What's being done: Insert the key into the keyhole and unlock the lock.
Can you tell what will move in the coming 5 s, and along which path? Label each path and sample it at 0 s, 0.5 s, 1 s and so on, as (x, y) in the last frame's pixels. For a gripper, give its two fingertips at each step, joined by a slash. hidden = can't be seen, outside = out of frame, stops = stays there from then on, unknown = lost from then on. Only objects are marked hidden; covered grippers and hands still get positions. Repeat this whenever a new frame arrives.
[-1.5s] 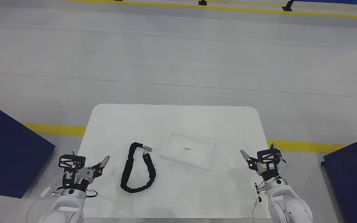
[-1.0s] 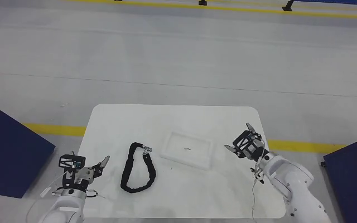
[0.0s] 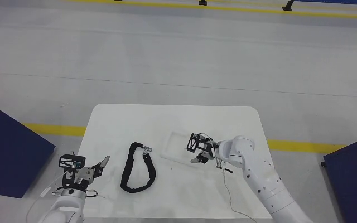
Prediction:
small metal key: (187, 149) hidden hidden hidden (209, 137) (219, 149) stops
robot's left gripper: (74, 151)/(111, 156) (74, 151)/(111, 156) (74, 151)/(111, 156) (74, 151)/(111, 156) (74, 151)/(111, 156) (74, 151)/(111, 156) (77, 146)/(113, 154) (111, 114)/(131, 139) (125, 128)/(136, 151) (130, 137)/(141, 157) (134, 142)/(140, 152)
robot's right gripper: (191, 164)/(200, 137) (188, 156)/(192, 145) (186, 150)/(187, 148) (187, 143)/(187, 143) (209, 137)/(209, 136) (223, 148)/(223, 148) stops

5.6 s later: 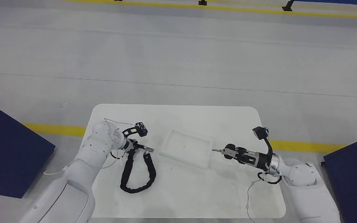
black chain lock: (138, 168) (138, 160) (138, 152) (137, 144) (141, 143) (144, 143) (143, 146) (144, 148) (148, 153) (153, 159) (157, 164)
robot's left gripper: (135, 145)/(139, 152) (137, 145)/(138, 146) (136, 133)/(137, 134) (138, 120)/(138, 120) (135, 112)/(135, 113) (135, 119)/(136, 120) (134, 127)/(135, 128) (135, 130)/(136, 131) (156, 148)/(157, 149) (157, 152)/(158, 152) (153, 148)/(154, 149)

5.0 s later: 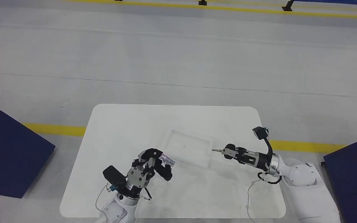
small metal key: (219, 151) (213, 154) (207, 157) (201, 160) (195, 163) (190, 165) (185, 166) (182, 166) (179, 165) (177, 164) (176, 163)
robot's right gripper: (223, 150)/(223, 149) (223, 150)/(223, 149) (216, 151)/(216, 151) (202, 160)/(202, 160) (200, 162)/(200, 161) (196, 166)/(196, 165) (189, 168)/(189, 168) (189, 165)/(189, 165) (184, 166)/(184, 166) (182, 165)/(183, 165) (181, 165)/(181, 165)

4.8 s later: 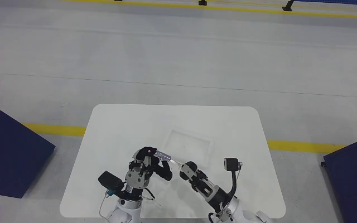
small metal key: (176, 163) (176, 163) (175, 163) (173, 163) (173, 162) (173, 162) (171, 164) (170, 165) (170, 162) (170, 160) (170, 158)
robot's right gripper: (182, 164)/(182, 164) (180, 164)/(181, 164) (179, 163)/(179, 163) (178, 163)/(178, 163) (177, 163)/(177, 163) (177, 162)/(177, 162) (175, 164)/(175, 163) (173, 167)/(173, 167) (172, 163)/(172, 163) (172, 162)/(172, 162) (171, 160)/(171, 160)

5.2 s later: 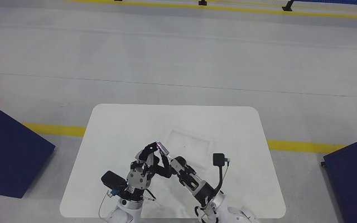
small metal key: (170, 158) (172, 151) (173, 142) (173, 142) (178, 144) (184, 149) (189, 153) (190, 154) (191, 154) stops
black chain lock: (157, 160) (157, 159) (157, 159) (157, 160) (160, 161) (164, 166) (169, 171) stops
robot's left gripper: (150, 147)/(151, 148) (150, 147)/(151, 148) (149, 147)/(150, 148) (150, 148)/(151, 148) (152, 149)/(152, 150) (158, 153)/(158, 154) (161, 157)/(162, 158) (162, 157)/(162, 158) stops
robot's right gripper: (171, 159)/(171, 159) (171, 157)/(172, 157) (180, 157)/(184, 157) (200, 154)/(200, 154) (207, 157)/(204, 158) (211, 146)/(202, 151) (202, 142)/(195, 146) (199, 147)/(192, 150) (195, 151)/(194, 151) stops

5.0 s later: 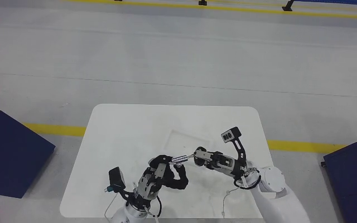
small metal key: (191, 156) (190, 157) (189, 159) (187, 160) (185, 162) (184, 163) (185, 163) (186, 163) (186, 163) (187, 165) (187, 169)
robot's right gripper: (194, 152)/(194, 152) (195, 153)/(194, 153) (190, 155)/(190, 155) (187, 157)/(187, 157) (186, 157)/(186, 157) (182, 159)/(182, 159) (187, 157)/(183, 161) (194, 156)/(190, 159) (194, 159)/(191, 161) (189, 161)/(189, 161) (189, 168)/(189, 168)

